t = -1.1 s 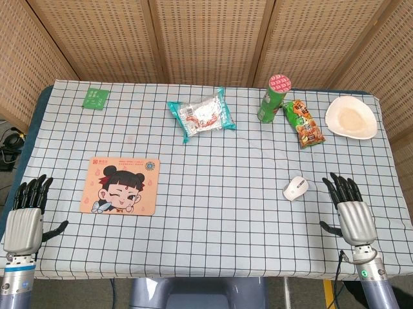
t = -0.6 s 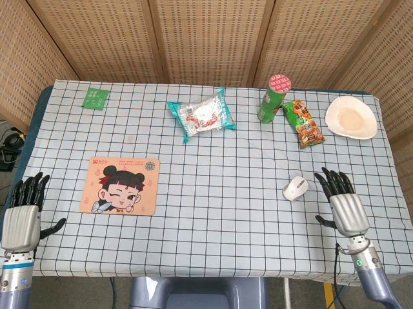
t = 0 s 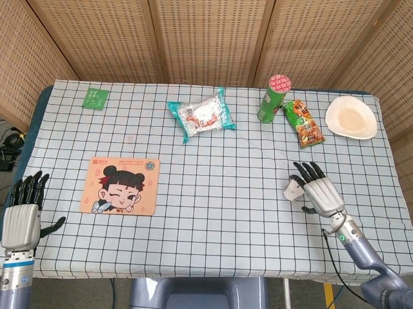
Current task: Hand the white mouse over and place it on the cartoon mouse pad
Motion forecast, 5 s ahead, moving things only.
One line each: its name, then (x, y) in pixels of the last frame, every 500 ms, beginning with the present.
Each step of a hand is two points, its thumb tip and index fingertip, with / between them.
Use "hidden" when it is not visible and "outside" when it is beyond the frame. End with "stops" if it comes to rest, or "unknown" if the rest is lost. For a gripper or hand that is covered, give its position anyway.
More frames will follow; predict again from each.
white computer mouse: (296, 188) (296, 188) (296, 188) (294, 187) (269, 186) (233, 186) hidden hidden (201, 197) stops
left robot hand: (65, 218)/(48, 174) (63, 216)/(46, 173) (63, 216)/(46, 173) (62, 215)/(45, 172) (60, 214)/(42, 171) (58, 213)/(38, 170) (57, 212)/(37, 170) (57, 212)/(38, 170) (56, 212)/(35, 169) (56, 211)/(36, 169) (62, 213)/(44, 170)
right robot hand: (303, 208)/(290, 176) (299, 203)/(287, 176) (297, 201)/(286, 176) (295, 200)/(285, 180) (270, 198)/(259, 179) (236, 196)/(222, 180) (217, 199)/(199, 189) (206, 205)/(187, 200) (206, 207)/(186, 201) (215, 204)/(195, 193) (253, 194)/(238, 172)

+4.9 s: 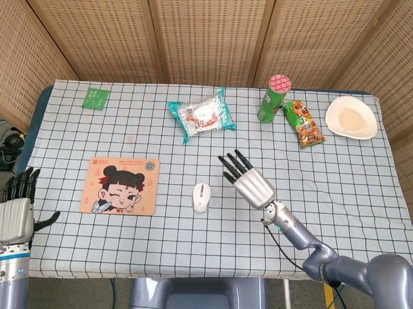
white computer mouse: (201, 197) (201, 197) (201, 197) (201, 197) (201, 197) (201, 198) (194, 195) (164, 190) (126, 191) (112, 192) (117, 192)
left robot hand: (59, 212)/(39, 169) (74, 215)/(61, 171) (113, 205)/(119, 167) (168, 200)/(197, 173) (191, 199)/(217, 184) (194, 201)/(217, 189) (186, 199)/(209, 188) (156, 196)/(178, 182) (117, 197)/(139, 183) (104, 199)/(125, 186) (108, 198)/(129, 185)
right robot hand: (242, 192)/(224, 173) (298, 201)/(296, 167) (314, 204)/(318, 170) (323, 198)/(331, 163) (331, 193)/(342, 159) (334, 192)/(345, 158) (334, 192)/(345, 158) (333, 193)/(343, 159) (331, 194)/(340, 160) (330, 194)/(339, 161) (329, 195)/(337, 162)

